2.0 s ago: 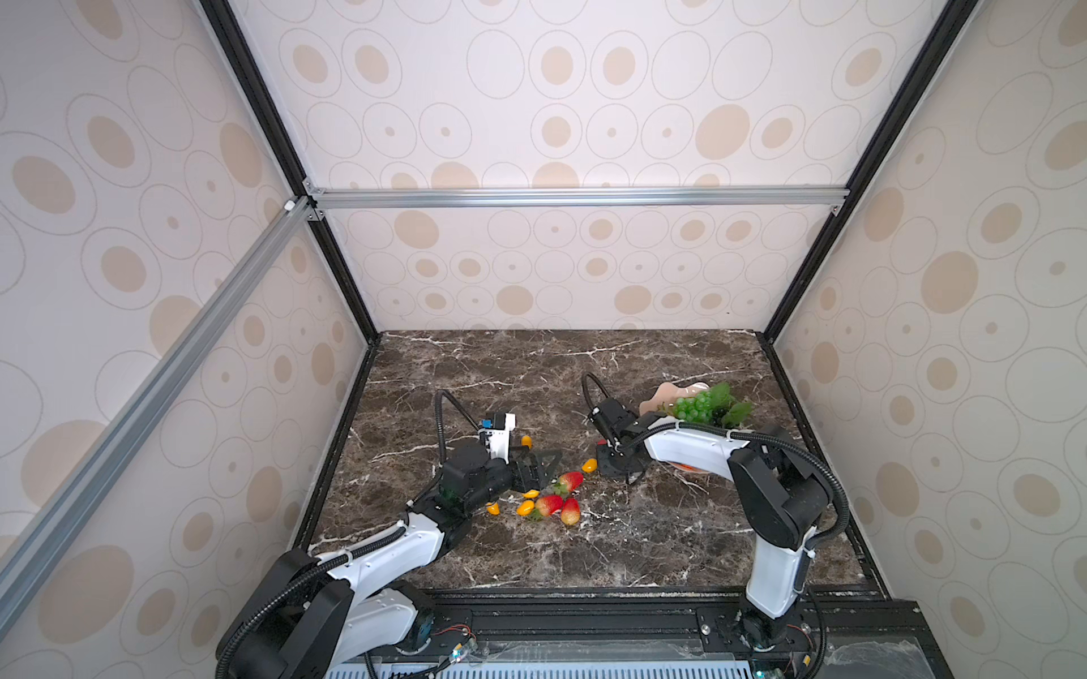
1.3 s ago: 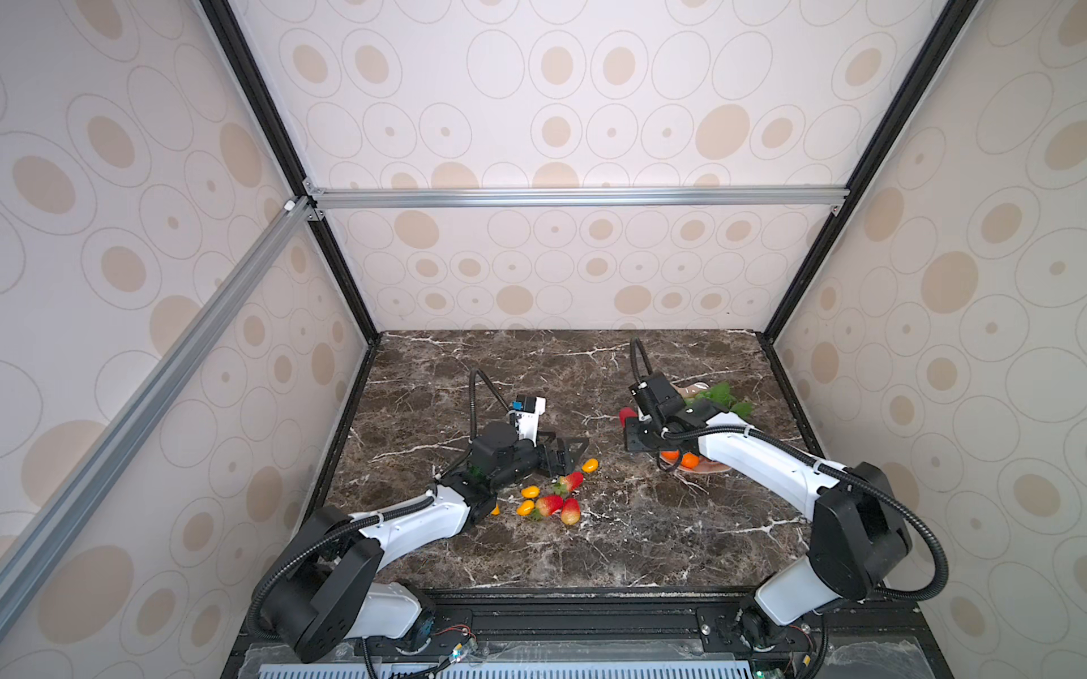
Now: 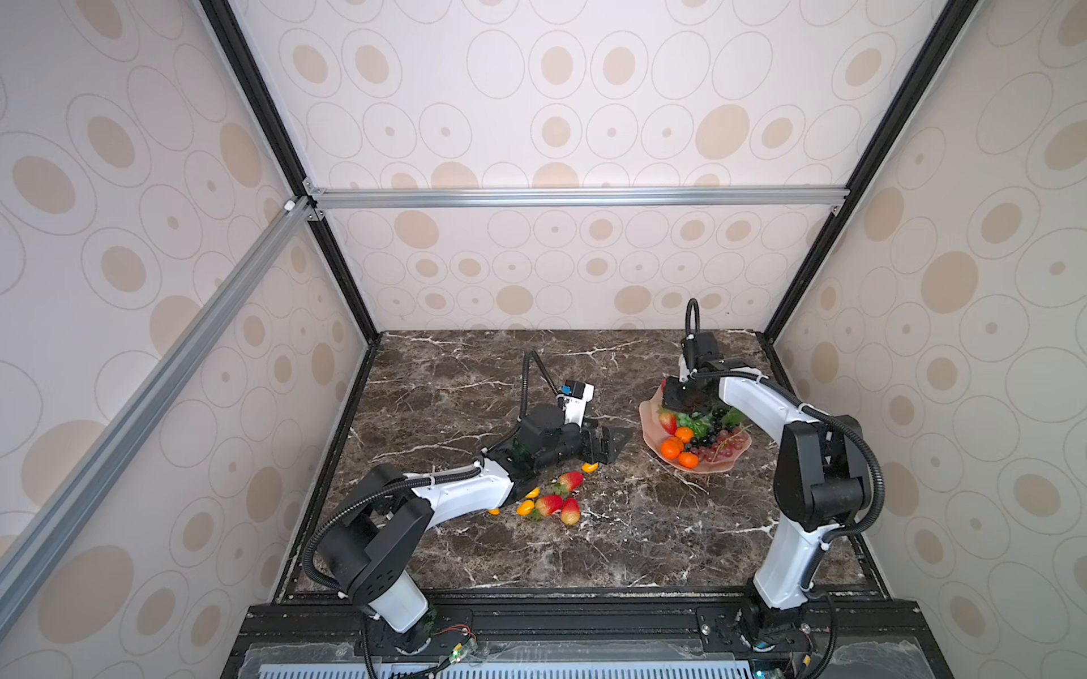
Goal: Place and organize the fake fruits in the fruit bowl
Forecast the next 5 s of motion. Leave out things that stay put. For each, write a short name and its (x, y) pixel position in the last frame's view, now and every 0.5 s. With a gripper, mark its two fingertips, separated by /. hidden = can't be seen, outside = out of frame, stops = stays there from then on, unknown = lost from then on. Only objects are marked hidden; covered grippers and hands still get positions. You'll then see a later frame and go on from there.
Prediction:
left gripper: (617, 431)/(628, 440) (617, 431)/(628, 440) (617, 431)/(628, 440) (616, 430)/(627, 439) (593, 433)/(605, 441) (556, 439)/(568, 445) (524, 441)/(536, 450) (510, 447)/(522, 456) stops
right gripper: (664, 397)/(678, 385) (662, 396)/(676, 384) (662, 397)/(679, 383) (669, 393)/(684, 378) (652, 407)/(667, 391) (618, 434)/(632, 417) (577, 460)/(589, 444) (553, 478)/(569, 463) (551, 483)/(570, 468) stops

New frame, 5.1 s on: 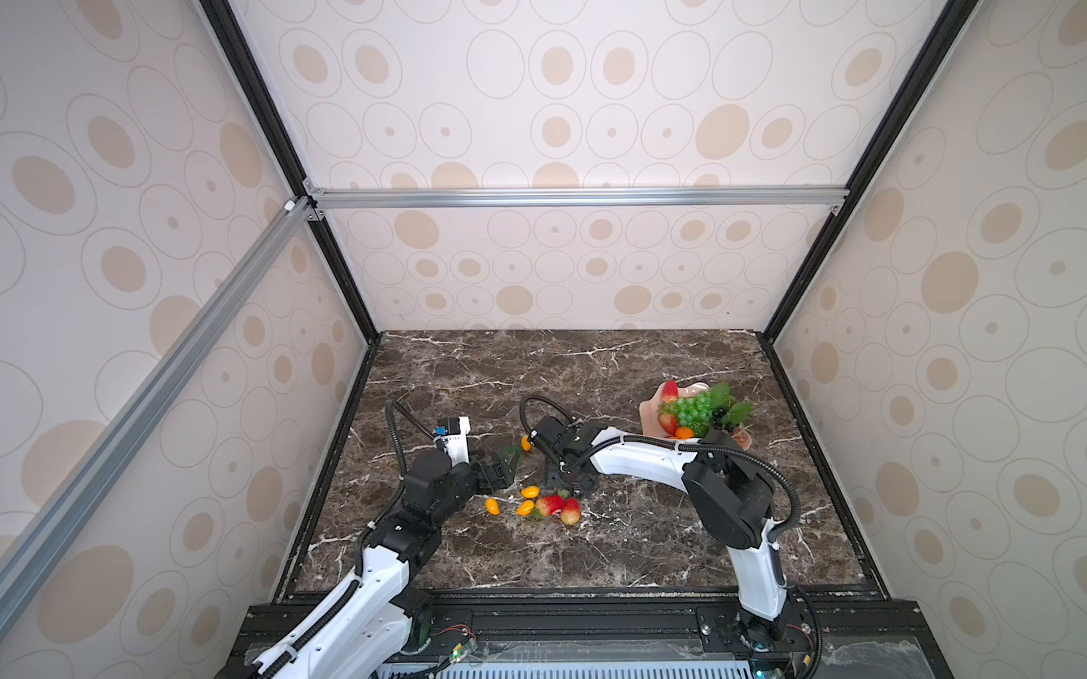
red strawberry: hidden hidden hidden hidden hidden hidden hidden (624, 421) (660, 408) stops
left gripper: (506, 448)/(518, 457) (507, 449)/(519, 457) (507, 449)/(519, 458) (508, 450)/(520, 458) (510, 450)/(522, 458) (514, 450)/(525, 458) (532, 449)/(544, 458) (568, 444)/(580, 452) (602, 435)/(614, 444) stops
right gripper: (557, 491)/(576, 474) (558, 491)/(576, 475) (560, 491)/(576, 476) (560, 491)/(576, 477) (560, 491)/(576, 477) (560, 487)/(576, 474) (578, 463)/(592, 449) (619, 431)/(631, 416) (656, 418)/(668, 402) stops

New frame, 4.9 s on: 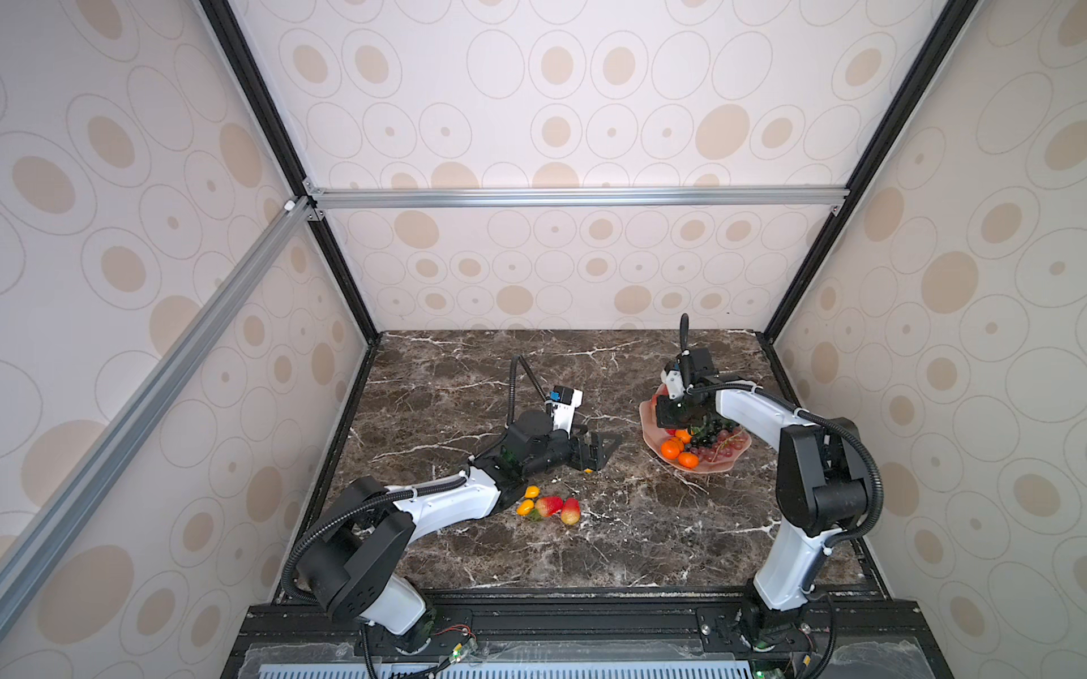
left gripper: (608, 433)/(620, 443) (608, 433)/(620, 443) (608, 428)/(620, 436) (607, 427)/(619, 435) (581, 437)/(593, 445) (546, 456)/(557, 466) (527, 482)/(538, 496) stops
right gripper: (654, 418)/(666, 402) (654, 419)/(666, 404) (659, 416)/(671, 397) (665, 415)/(677, 396) (639, 443)/(651, 424) (597, 483)/(611, 464) (559, 515)/(574, 496) stops

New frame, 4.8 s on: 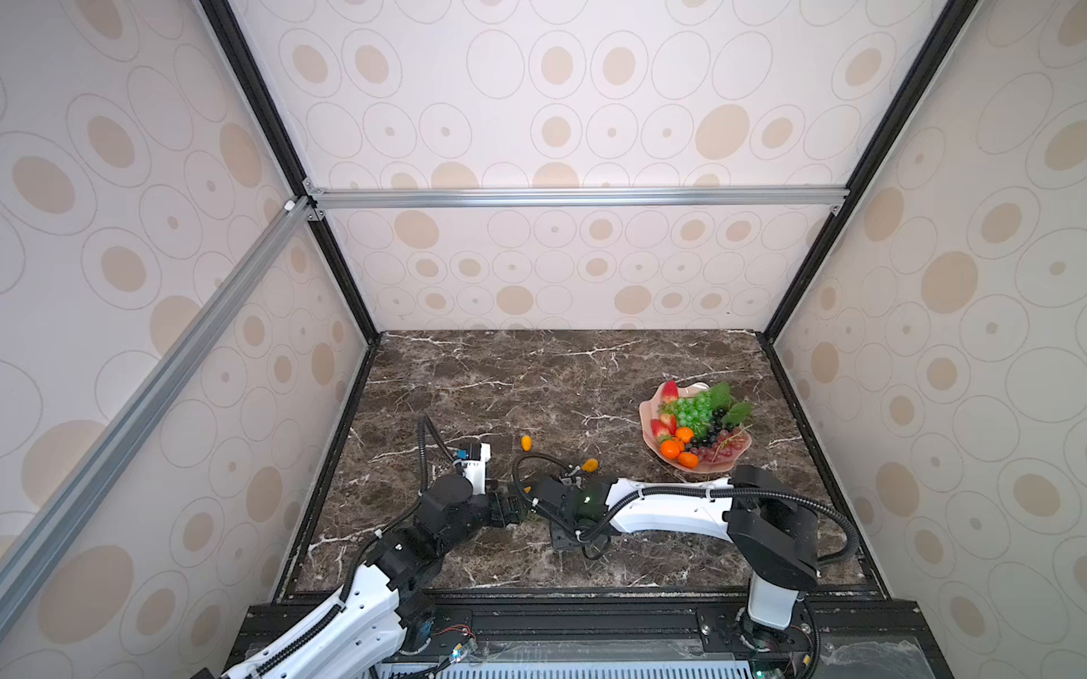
red and yellow peach: hidden hidden hidden (620, 459) (657, 429) (660, 418) (662, 407) (661, 410) (659, 412) (659, 412) hidden
left gripper: (523, 484)/(533, 497) (527, 480)/(537, 494) (538, 474)/(548, 486) (558, 458)/(570, 466) (588, 435)/(600, 441) (597, 430)/(609, 437) (606, 426)/(618, 433) (605, 426)/(617, 433) (603, 426)/(615, 433) (593, 423)/(605, 430) (565, 444)/(577, 453)
right gripper: (562, 519)/(576, 504) (560, 516)/(574, 501) (583, 507)/(596, 491) (617, 469)/(629, 452) (655, 440)/(667, 423) (657, 428)/(669, 412) (659, 416)/(671, 401) (658, 419)/(669, 403) (659, 422)/(671, 403) (658, 417)/(671, 398) (621, 446)/(633, 427)

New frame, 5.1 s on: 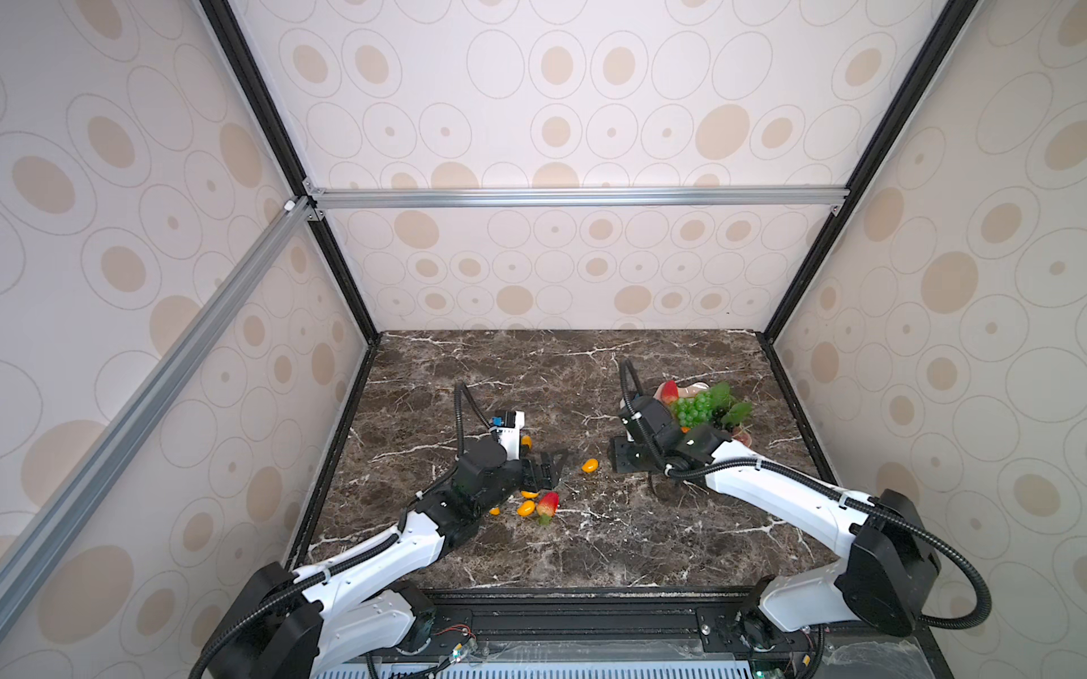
red strawberry: (547, 506) (547, 506) hidden hidden hidden hidden hidden hidden hidden (608, 465) (639, 448)
left gripper: (559, 450)/(571, 458) (516, 457)/(528, 465) (501, 475)/(513, 484) (501, 475)/(513, 485) (500, 472)/(512, 483) (499, 471)/(511, 481) (502, 467)/(514, 478) (511, 466)/(523, 475) (523, 463)/(535, 471) (539, 461)/(551, 469) (569, 449)/(580, 457)
right gripper: (611, 453)/(623, 435) (569, 494)/(581, 475) (538, 513)/(555, 494) (535, 514)/(554, 497) (538, 514)/(555, 499) (540, 514)/(555, 500) (540, 514)/(555, 501) (547, 513)/(562, 500) (566, 504)/(581, 490) (594, 484)/(608, 469) (633, 458)/(647, 443)

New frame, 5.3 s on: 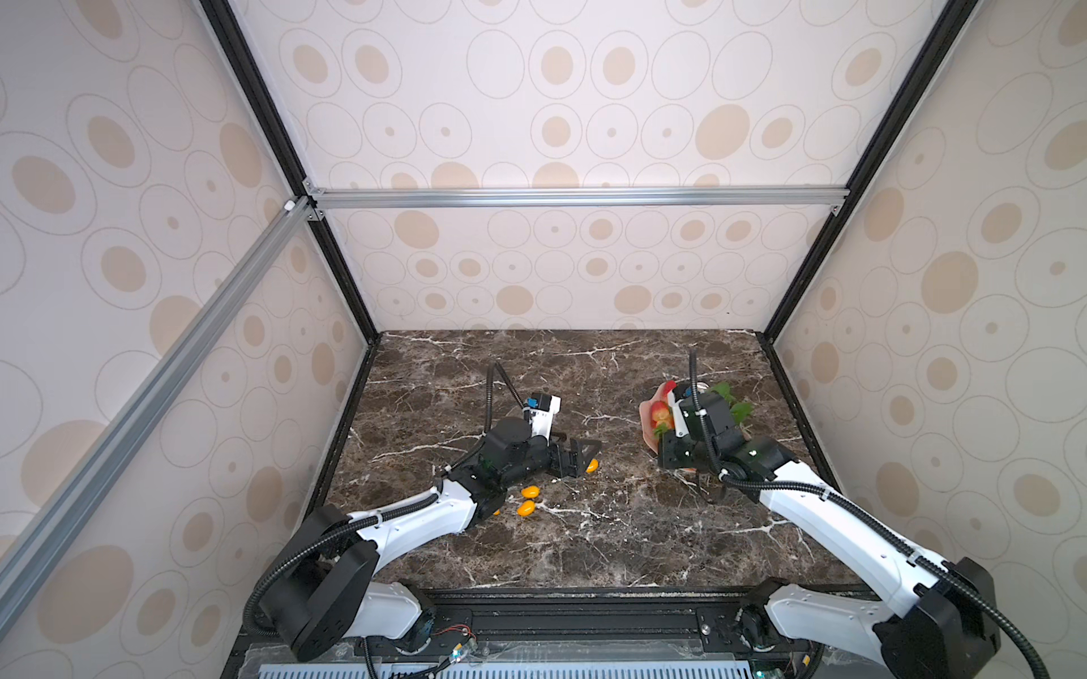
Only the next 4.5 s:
red strawberry: (666, 433) (659, 413) (654, 412) (655, 418) (653, 423) (652, 424) hidden hidden hidden hidden
left gripper: (589, 440)/(601, 446) (598, 436)/(609, 445) (600, 436)/(610, 445) (600, 436)/(610, 445) (598, 436)/(610, 443) (593, 435)/(605, 442) (557, 430)/(569, 436) (537, 437)/(549, 445) stops
right gripper: (659, 443)/(673, 428) (653, 424)/(666, 408) (648, 422)/(660, 406) (650, 426)/(662, 411) (655, 429)/(667, 412) (666, 431)/(678, 412) (628, 445)/(641, 426) (594, 453)/(609, 435) (579, 459)/(596, 444) (577, 466)/(596, 453)

